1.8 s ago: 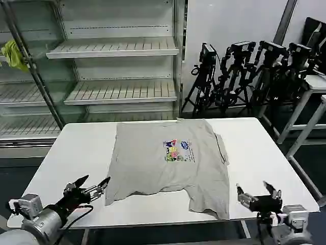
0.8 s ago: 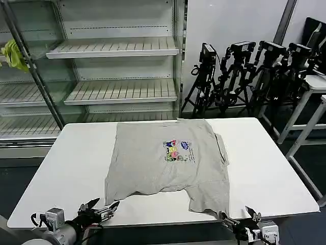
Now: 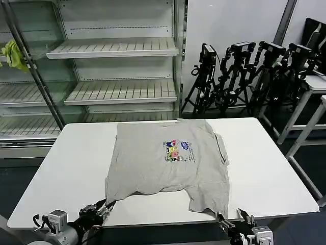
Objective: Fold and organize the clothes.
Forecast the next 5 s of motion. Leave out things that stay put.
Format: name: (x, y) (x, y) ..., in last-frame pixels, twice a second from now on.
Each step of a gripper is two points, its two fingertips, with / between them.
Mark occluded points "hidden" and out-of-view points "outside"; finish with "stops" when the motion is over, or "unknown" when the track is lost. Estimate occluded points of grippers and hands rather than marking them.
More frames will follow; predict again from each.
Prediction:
grey printed T-shirt: (170, 161) (170, 161) (171, 162) (171, 164) (171, 166) (171, 167) (171, 163) (170, 157) (169, 152) stops
robot's left gripper: (109, 199)/(113, 200) (110, 201)/(111, 201) (110, 201)/(111, 201) (106, 200)/(107, 201) (103, 206)/(104, 207) (101, 201)/(102, 201) (103, 178)/(104, 178) (103, 162)/(104, 162) (102, 157)/(103, 157) (104, 158)/(105, 158) (107, 157)/(108, 157)
robot's right gripper: (224, 212)/(235, 210) (229, 215)/(229, 215) (230, 216)/(230, 216) (237, 213)/(237, 213) (246, 208)/(246, 208) (245, 195)/(245, 195) (236, 170)/(236, 170) (239, 158)/(239, 158) (227, 144)/(227, 144) (220, 139)/(220, 139) (220, 137)/(220, 137)

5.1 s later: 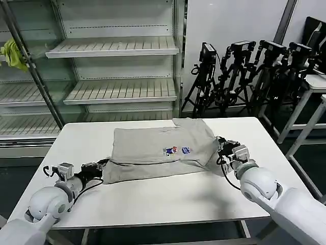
grey printed T-shirt: (168, 151) (168, 151) (168, 151) (168, 151) (168, 151) (168, 151) (168, 151) (168, 152) (167, 157) (168, 166) (167, 173)
robot's left gripper: (107, 157)/(109, 157) (98, 153)/(114, 157) (94, 158)/(110, 161) (102, 171)/(118, 174) (107, 175)/(120, 177) (113, 177)/(115, 177) (112, 177)/(113, 177) (109, 176)/(110, 177) (104, 183)/(105, 183) (103, 196)/(104, 196) (101, 209)/(102, 209)
robot's right gripper: (213, 141)/(227, 134) (219, 139)/(235, 132) (227, 149)/(244, 142) (222, 168)/(239, 161) (217, 173)/(232, 168) (225, 172)/(225, 172) (225, 171)/(225, 171) (229, 170)/(229, 170) (237, 176)/(237, 176) (239, 193)/(239, 193) (243, 197)/(243, 197)

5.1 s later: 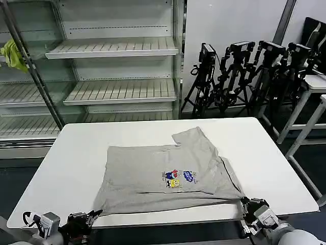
robot's left gripper: (100, 210)/(101, 211) (88, 210)/(106, 218) (86, 210)/(105, 218) (81, 203)/(100, 211) (80, 199)/(99, 207) (85, 202)/(103, 210) (90, 198)/(109, 207) (82, 161)/(102, 167) (88, 145)/(106, 147) (99, 148)/(115, 150) (104, 148)/(118, 150)
robot's right gripper: (243, 197)/(243, 197) (236, 206)/(251, 193) (234, 205)/(249, 192) (238, 202)/(252, 188) (237, 200)/(251, 185) (235, 208)/(248, 192) (230, 201)/(245, 186) (235, 159)/(254, 151) (221, 142)/(238, 137) (200, 131)/(214, 127) (193, 129)/(207, 126)

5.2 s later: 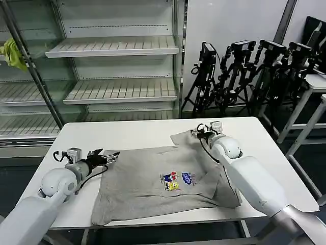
grey printed T-shirt: (166, 178) (166, 178) (166, 178) (165, 178) (165, 176) (165, 175) (165, 175) (165, 180) (165, 184) stops
robot's left gripper: (104, 147)/(118, 149) (102, 149)/(116, 151) (103, 150)/(115, 152) (106, 152)/(112, 153) (108, 153)/(109, 153) (108, 152)/(109, 152) (106, 148)/(107, 148) (101, 150)/(102, 150) (104, 161)/(105, 162) (108, 175)/(109, 175) (105, 171)/(106, 172)
robot's right gripper: (193, 129)/(207, 125) (194, 129)/(208, 126) (194, 134)/(208, 131) (196, 134)/(201, 132) (199, 134)/(199, 134) (199, 132)/(199, 132) (201, 124)/(201, 124) (207, 129)/(207, 129) (219, 143)/(219, 143) (222, 153)/(222, 153) (221, 154)/(221, 154)

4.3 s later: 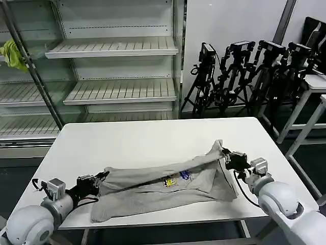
grey printed T-shirt: (165, 187) (164, 184) (163, 182) (162, 180) (163, 182) (163, 185) (163, 186) stops
robot's left gripper: (108, 170)/(109, 171) (106, 174)/(107, 175) (101, 162)/(102, 163) (98, 156)/(99, 156) (102, 163)/(103, 163) (103, 167)/(104, 167) (103, 168)/(104, 168) (103, 171)/(105, 173) (97, 177)/(113, 185) (94, 178)/(111, 186) (88, 177)/(106, 182)
robot's right gripper: (222, 150)/(222, 150) (221, 155)/(221, 155) (220, 149)/(220, 149) (213, 143)/(213, 143) (215, 143)/(215, 143) (214, 152)/(214, 152) (215, 155)/(215, 155) (213, 160)/(217, 157) (212, 167)/(225, 156) (215, 166)/(229, 156) (221, 155)/(237, 145)

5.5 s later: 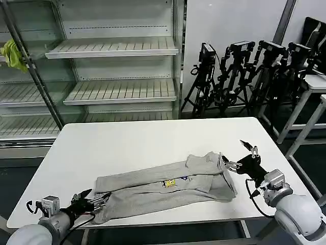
grey printed T-shirt: (163, 188) (163, 188) (163, 188) (163, 188) (158, 188) (153, 188) (145, 188) (122, 184) (127, 183) (138, 183) (148, 181)
robot's left gripper: (93, 188)/(110, 190) (95, 191)/(112, 192) (96, 190)/(112, 190) (102, 190)/(107, 190) (105, 194)/(106, 194) (105, 192)/(106, 192) (84, 187)/(86, 187) (61, 167)/(62, 168) (82, 160)/(83, 160) (107, 156)/(108, 156) (133, 151)/(134, 151)
robot's right gripper: (222, 151)/(240, 141) (222, 154)/(239, 144) (222, 156)/(240, 146) (222, 159)/(239, 150) (221, 162)/(239, 153) (222, 161)/(240, 152) (223, 152)/(241, 143) (223, 145)/(242, 136) (226, 148)/(244, 138) (230, 151)/(249, 142) (234, 152)/(253, 143)

